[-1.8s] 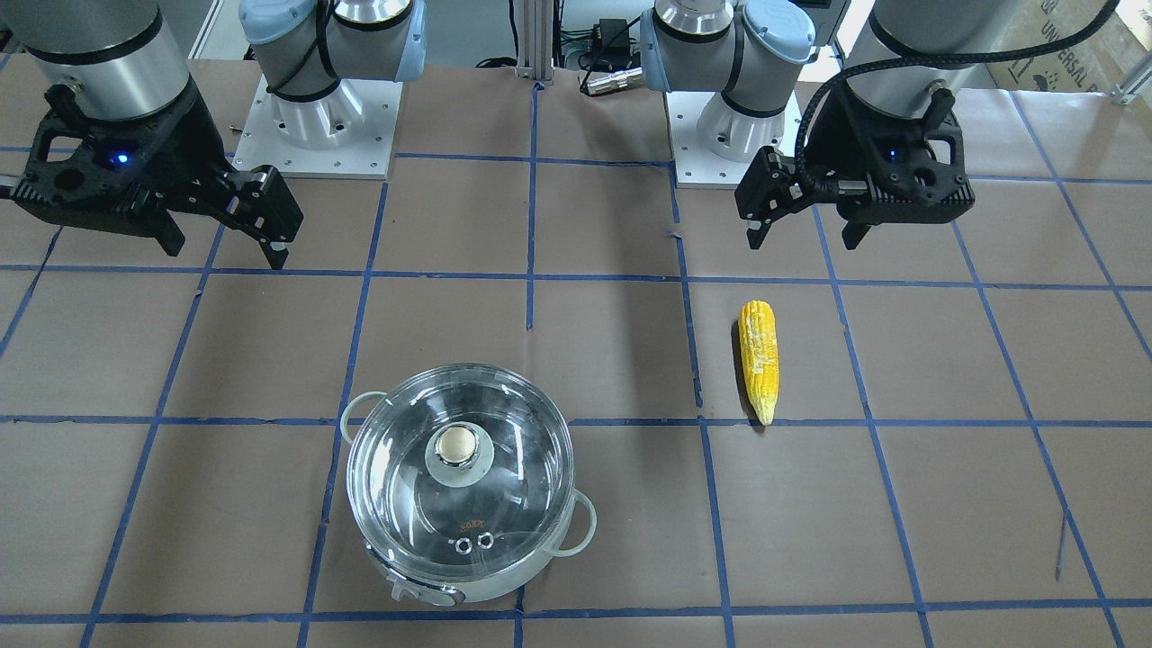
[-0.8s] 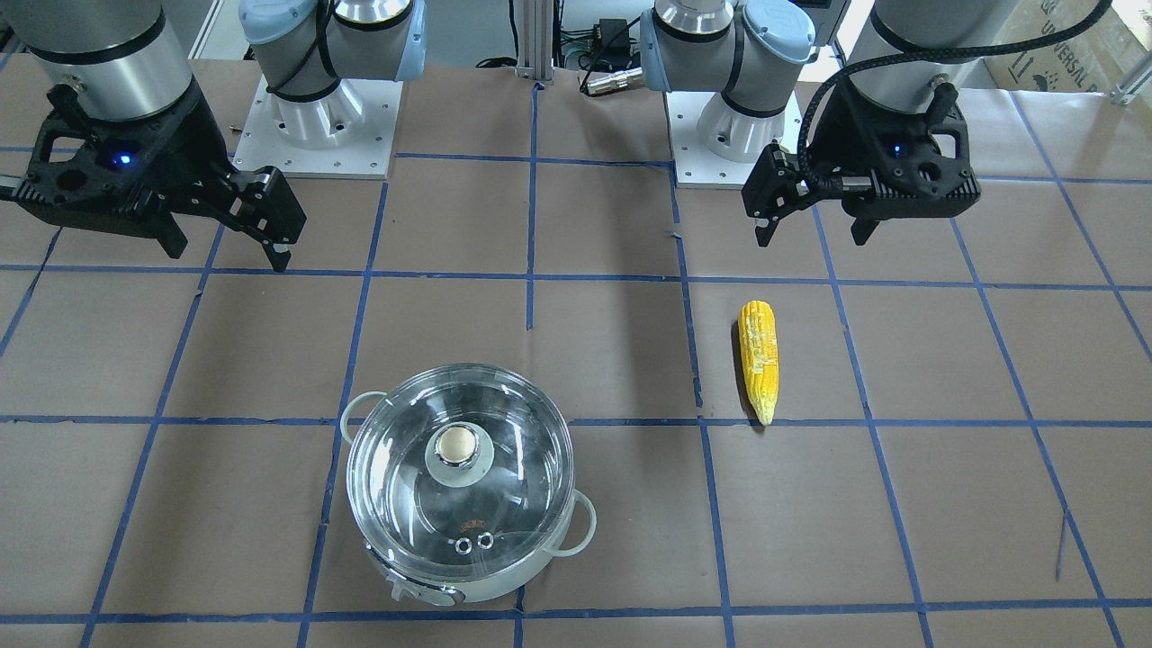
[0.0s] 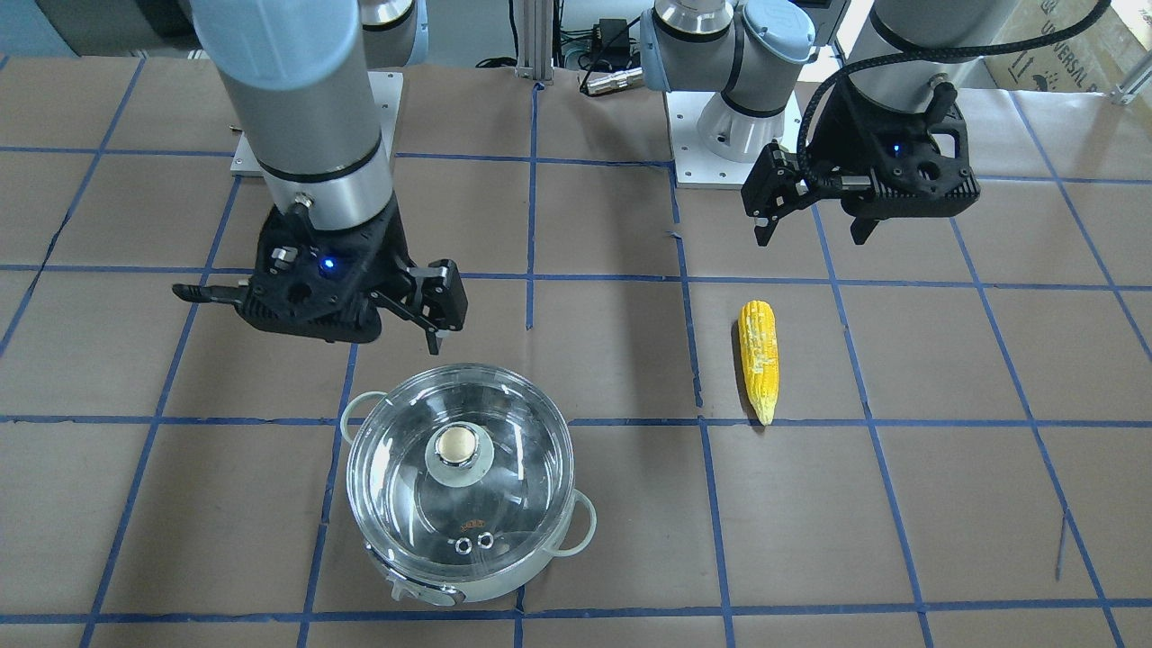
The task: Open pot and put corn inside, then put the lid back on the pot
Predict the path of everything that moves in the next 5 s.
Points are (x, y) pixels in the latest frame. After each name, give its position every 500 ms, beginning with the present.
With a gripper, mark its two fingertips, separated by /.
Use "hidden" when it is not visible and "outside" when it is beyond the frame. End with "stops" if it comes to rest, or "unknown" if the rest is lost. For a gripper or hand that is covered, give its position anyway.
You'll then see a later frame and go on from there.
glass pot lid with knob: (459, 468) (459, 468) (459, 468) (459, 468) (458, 466) (457, 463) (446, 447) (427, 423) (367, 376) (308, 330) (254, 288)
robot's left gripper: (852, 239)/(764, 240) (852, 238)/(764, 240) (851, 237)/(763, 238) (851, 236)/(763, 238) (851, 236)/(763, 238) (850, 236)/(763, 238) (851, 235)/(763, 237) (847, 235)/(761, 236) (844, 257)/(770, 256) (821, 298)/(757, 297) (795, 326)/(736, 321)
robot's right gripper: (430, 350)/(337, 338) (482, 424)/(393, 413) (495, 456)/(411, 446) (493, 460)/(416, 450) (485, 462)/(428, 455) (476, 457)/(432, 451) (472, 440)/(426, 434) (446, 409)/(396, 402) (319, 338)/(264, 330) (259, 286)/(205, 277) (265, 273)/(213, 265)

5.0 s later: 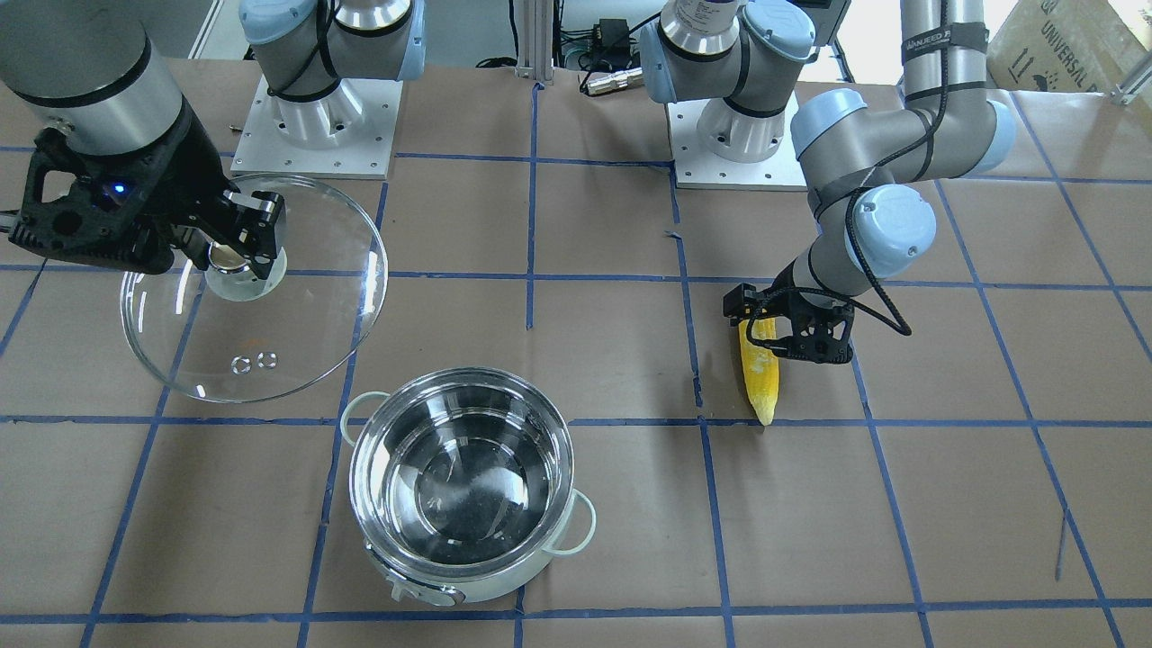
glass pot lid with knob: (254, 288) (253, 289) (251, 290) (250, 292) (250, 292) (249, 292) (242, 292) (230, 294) (222, 295) (240, 303) (329, 342)
yellow corn cob: (760, 362) (765, 369) (770, 376) (776, 383) (735, 411) (638, 442) (567, 467) (523, 488) (490, 498) (488, 485) (488, 481)
robot's left gripper: (797, 324)/(738, 319) (783, 340)/(730, 335) (771, 346)/(745, 343) (781, 358)/(763, 355) (745, 374)/(725, 372) (636, 398)/(613, 398) (533, 432)/(509, 435) (502, 450)/(481, 453) (515, 450)/(459, 457) (569, 438)/(485, 441) (743, 369)/(656, 364)
robot's right gripper: (265, 273)/(213, 265) (265, 273)/(213, 265) (265, 274)/(213, 266) (261, 275)/(209, 267) (261, 274)/(209, 266) (260, 274)/(207, 266) (254, 276)/(201, 268) (232, 279)/(180, 270) (229, 279)/(177, 271) (240, 279)/(188, 271) (363, 310)/(309, 307)

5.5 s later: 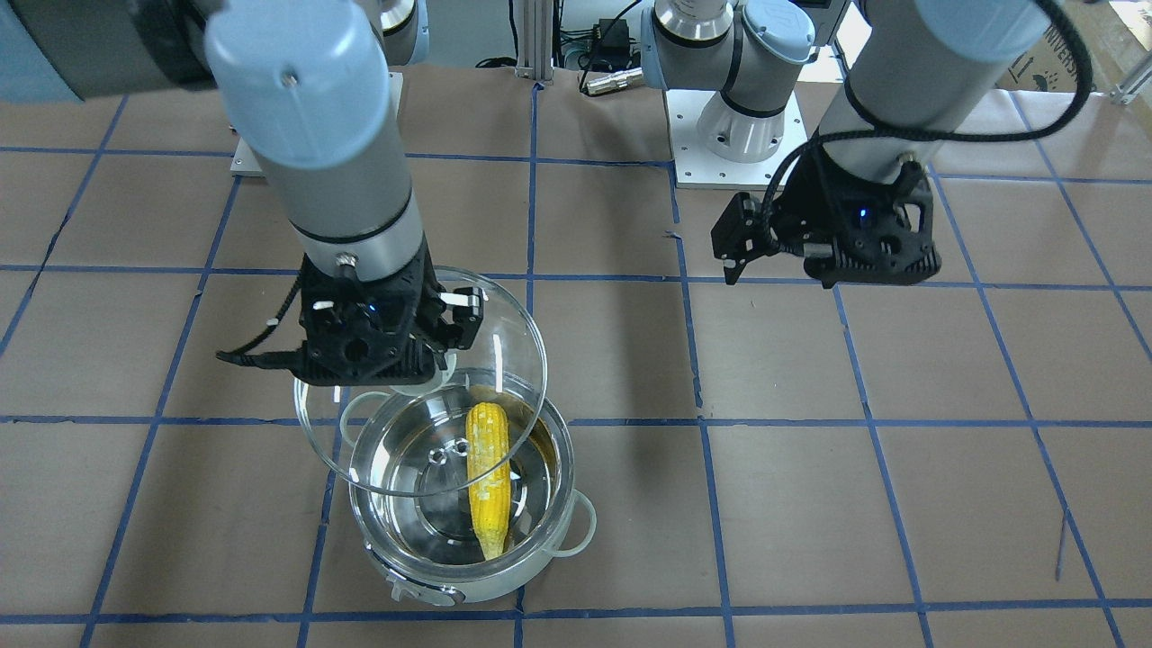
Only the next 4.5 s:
glass pot lid with knob: (419, 382) (441, 422) (456, 451) (458, 457) (459, 461) stops
robot's left gripper: (824, 261)/(736, 258) (823, 236)/(734, 234) (843, 230)/(754, 229) (854, 230)/(765, 230) stops
robot's right gripper: (454, 379)/(405, 380) (471, 420)/(424, 423) (477, 438)/(431, 441) (478, 446)/(432, 449) (477, 450)/(431, 453) (480, 457)/(428, 460) (482, 462)/(421, 466) (407, 427)/(314, 426) (286, 333)/(184, 330) (280, 287)/(183, 283)

